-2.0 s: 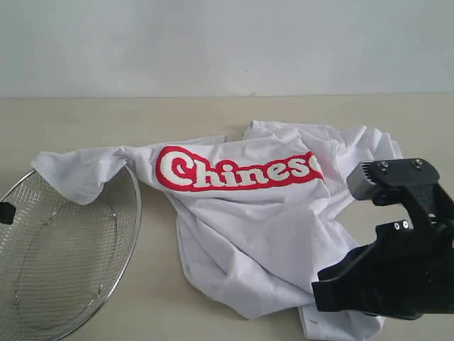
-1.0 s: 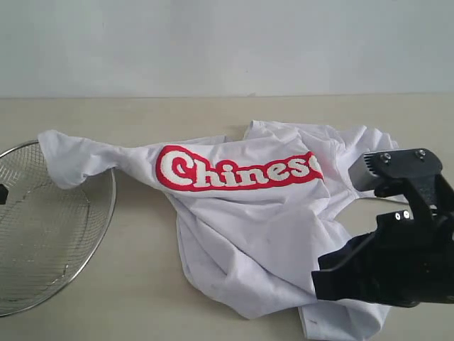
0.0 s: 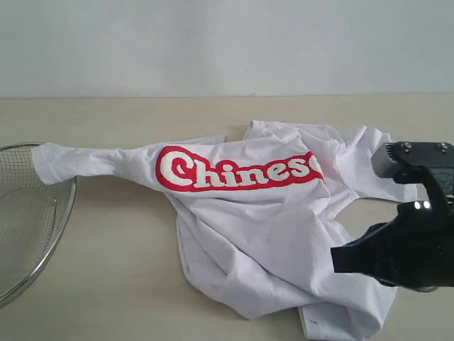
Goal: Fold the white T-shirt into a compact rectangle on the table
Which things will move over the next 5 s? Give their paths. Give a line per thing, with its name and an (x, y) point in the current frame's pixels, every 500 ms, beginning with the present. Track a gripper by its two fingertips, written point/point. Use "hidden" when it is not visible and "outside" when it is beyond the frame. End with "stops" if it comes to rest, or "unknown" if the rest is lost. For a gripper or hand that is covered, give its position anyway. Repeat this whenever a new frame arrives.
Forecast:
white T-shirt with red lettering: (264, 210) (264, 210) (264, 210) (265, 210) (268, 209) (276, 208) stops
robot's left gripper: outside (131, 161)/(133, 160) (147, 173)/(149, 173) (148, 177)/(150, 176) (148, 180)/(150, 179) (148, 180)/(150, 180) (147, 176)/(150, 175) (146, 165)/(148, 164) (146, 166)/(148, 165) (147, 175)/(149, 175) (147, 175)/(149, 175)
robot's right gripper: (340, 254)/(341, 254) (322, 319)/(322, 319) (326, 330)/(326, 330) (337, 335)/(337, 335) (375, 327)/(375, 327) (413, 309)/(413, 309) (409, 301)/(409, 301) (401, 254)/(401, 254) (373, 272)/(417, 278) (387, 314)/(434, 323) (379, 314)/(424, 325)

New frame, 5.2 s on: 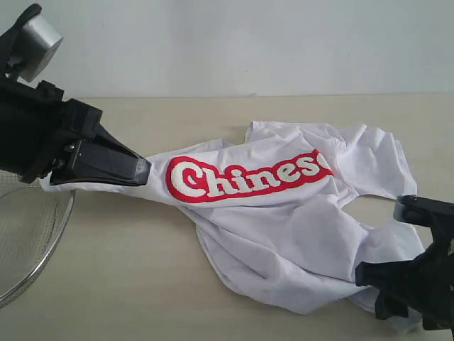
white T-shirt with red lettering: (279, 208) (285, 214) (292, 220) (298, 224) (298, 224) (298, 224) (298, 224) (298, 224) (298, 224) (294, 229) (294, 230)
robot's left gripper: (147, 175)/(149, 175) (149, 172)/(152, 171) (150, 172)/(153, 172) (150, 173)/(153, 172) (150, 173)/(153, 172) (109, 138)/(111, 139) (39, 150)/(41, 151) (34, 160)/(36, 162) (34, 159)/(36, 160) (33, 151)/(35, 152) (33, 151)/(35, 152)
robot's right gripper: (375, 312)/(419, 322) (404, 324)/(405, 324) outside outside (429, 263)/outside (294, 248)/(299, 246) (246, 273)/(250, 271) (248, 280)/(252, 278) (248, 284)/(252, 282) (229, 330)/(233, 327) (216, 340)/(220, 338)

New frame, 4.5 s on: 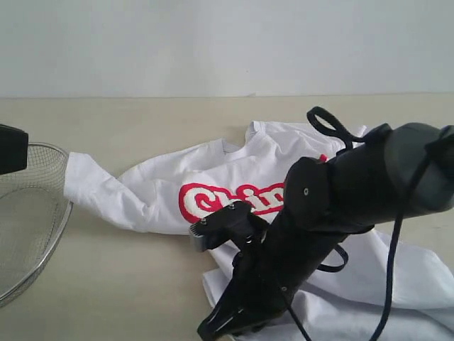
robot's left gripper: (33, 151)/(35, 152) (33, 151)/(35, 152) (34, 150)/(36, 151) (34, 129)/(36, 130) (33, 121)/(35, 122) (37, 166)/(38, 167) (37, 170)/(38, 172) (37, 169)/(38, 170) (37, 164)/(38, 166) (37, 158)/(38, 159) (37, 158)/(38, 159)
robot's right gripper: (229, 330)/(233, 327) (216, 340)/(220, 338) (201, 251)/(206, 248) (215, 208)/(220, 206) (217, 210)/(221, 208) (215, 204)/(220, 202) (213, 197)/(218, 195) (211, 189)/(216, 187) stops

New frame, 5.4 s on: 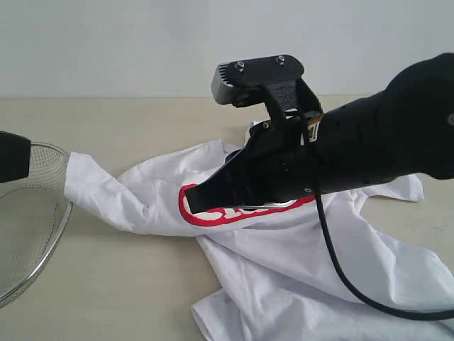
white T-shirt with red lettering: (294, 230) (294, 230) (294, 230) (294, 230) (294, 230) (293, 230) (291, 231) (286, 234) (271, 240) (262, 243) (262, 243)
robot's left gripper: (37, 158)/(38, 159) (39, 154)/(40, 155) (54, 162)/(56, 163) (144, 275)/(146, 276) (214, 321)/(216, 322) (215, 311)/(217, 312) (185, 327)/(188, 328) outside outside outside (125, 178)/(127, 179)
robot's right gripper: (211, 188)/(216, 186) (211, 188)/(216, 186) (211, 188)/(216, 186) (221, 213)/(225, 209) (252, 233)/(256, 230) (251, 231)/(255, 227) (247, 225)/(252, 222) (292, 190)/(296, 188) (308, 182)/(313, 181) (359, 169)/(364, 168) (314, 143)/(318, 142)

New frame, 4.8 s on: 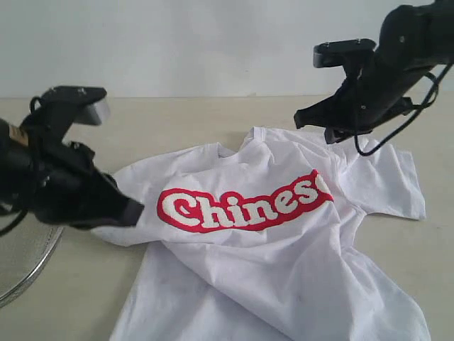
robot's left gripper: (129, 222)/(132, 223) (163, 143)/(165, 144) (177, 164)/(179, 164) (161, 163)/(163, 164) (166, 149)/(168, 150) (142, 136)/(144, 136) (168, 108)/(170, 108) (180, 101)/(182, 101) (181, 101)/(183, 101) (186, 95)/(188, 95) (187, 59)/(189, 58)
robot's right gripper: (327, 140)/(331, 139) (304, 144)/(308, 144) (302, 144)/(305, 143) (300, 143)/(304, 143) (302, 138)/(306, 138) (341, 154)/(344, 154) (335, 149)/(339, 150) (334, 142)/(335, 142) (363, 137)/(363, 137) (361, 95)/(361, 95) (371, 117)/(371, 117)

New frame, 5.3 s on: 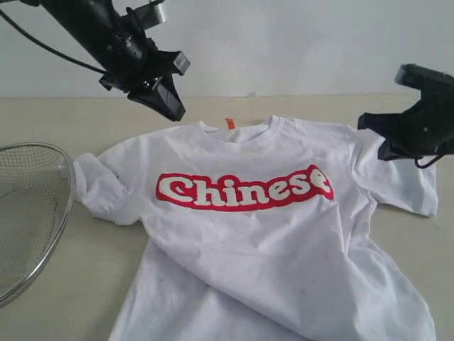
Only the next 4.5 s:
robot's left gripper: (181, 116)/(183, 116) (158, 172)/(160, 172) (153, 147)/(155, 147) (139, 203)/(141, 203) (87, 338)/(89, 339) outside (148, 334)/(151, 333) (145, 328)/(148, 328) outside outside
robot's right gripper: (381, 155)/(381, 155) (374, 170)/(374, 170) (412, 167)/(412, 167) (421, 115)/(421, 115) (379, 228)/(379, 228) (376, 316)/(411, 317) (356, 305)/(388, 305) stops

